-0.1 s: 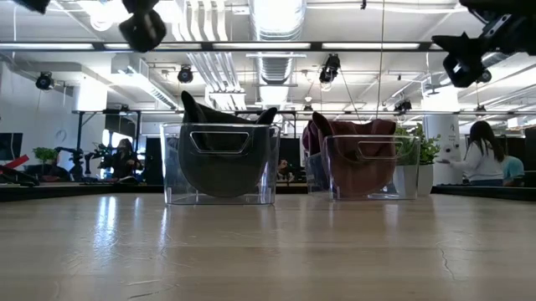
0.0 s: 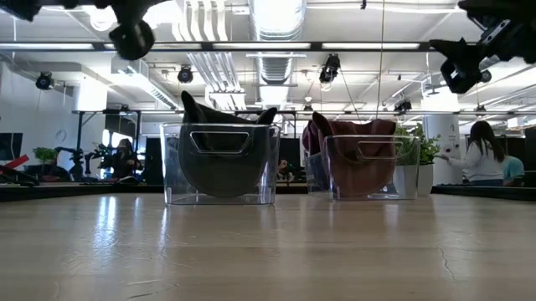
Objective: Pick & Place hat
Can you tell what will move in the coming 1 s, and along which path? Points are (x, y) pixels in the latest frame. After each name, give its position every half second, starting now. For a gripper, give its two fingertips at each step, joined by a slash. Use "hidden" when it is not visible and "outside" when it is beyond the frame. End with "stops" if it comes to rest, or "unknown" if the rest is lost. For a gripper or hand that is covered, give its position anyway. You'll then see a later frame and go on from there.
robot's right gripper: (458, 8)/(431, 43) (451, 37)/(429, 72) (448, 43)/(429, 79)

